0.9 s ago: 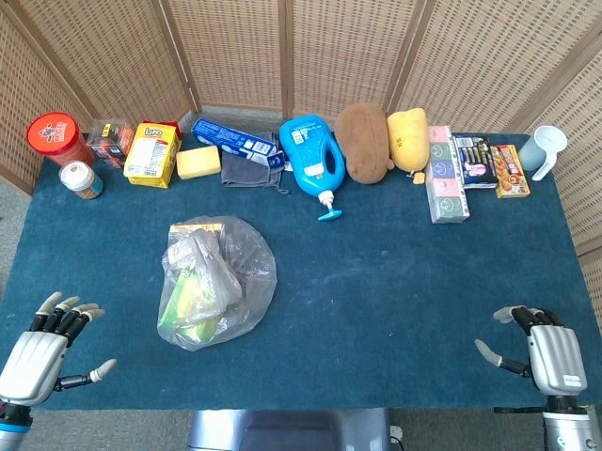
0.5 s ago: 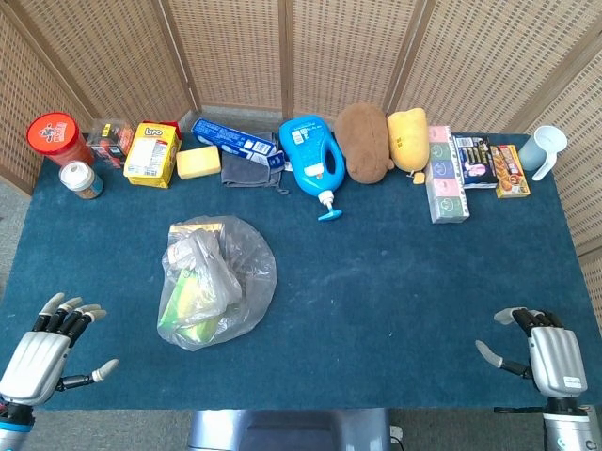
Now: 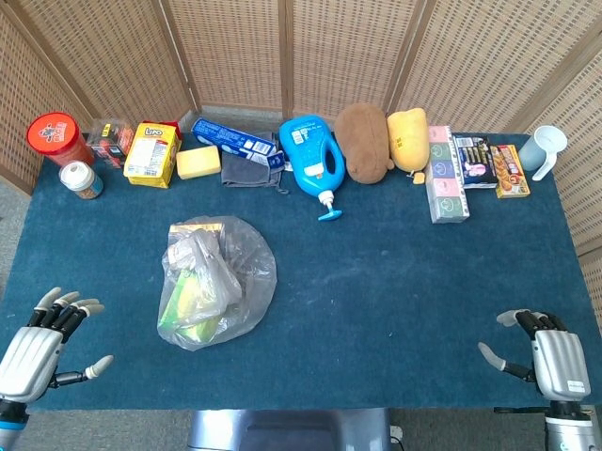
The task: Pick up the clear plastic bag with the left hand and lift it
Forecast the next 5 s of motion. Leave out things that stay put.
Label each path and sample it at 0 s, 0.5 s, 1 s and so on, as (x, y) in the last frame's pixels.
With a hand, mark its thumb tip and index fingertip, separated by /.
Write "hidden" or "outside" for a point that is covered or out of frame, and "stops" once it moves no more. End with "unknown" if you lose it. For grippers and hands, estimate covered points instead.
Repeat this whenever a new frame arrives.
clear plastic bag with groceries: (216, 282) (216, 282) (216, 282) (216, 282) (216, 282) (216, 282) (216, 282) (217, 282) (219, 280) (223, 268) (238, 248)
left hand: (112, 358)/(103, 307) (119, 340)/(134, 298) (121, 309)/(162, 292) (123, 284)/(167, 271) (139, 270)/(182, 260) (163, 253)/(200, 252) (199, 241)/(239, 244) (213, 230)/(252, 233) (226, 213)/(244, 209) (231, 187)/(244, 178) (240, 155)/(256, 144)
right hand: (480, 344)/(498, 319) (483, 347)/(501, 321) (484, 346)/(502, 321) (483, 345)/(501, 319) (484, 343)/(503, 318) (488, 344)/(507, 319) (494, 345)/(512, 321) (497, 346)/(517, 321) stops

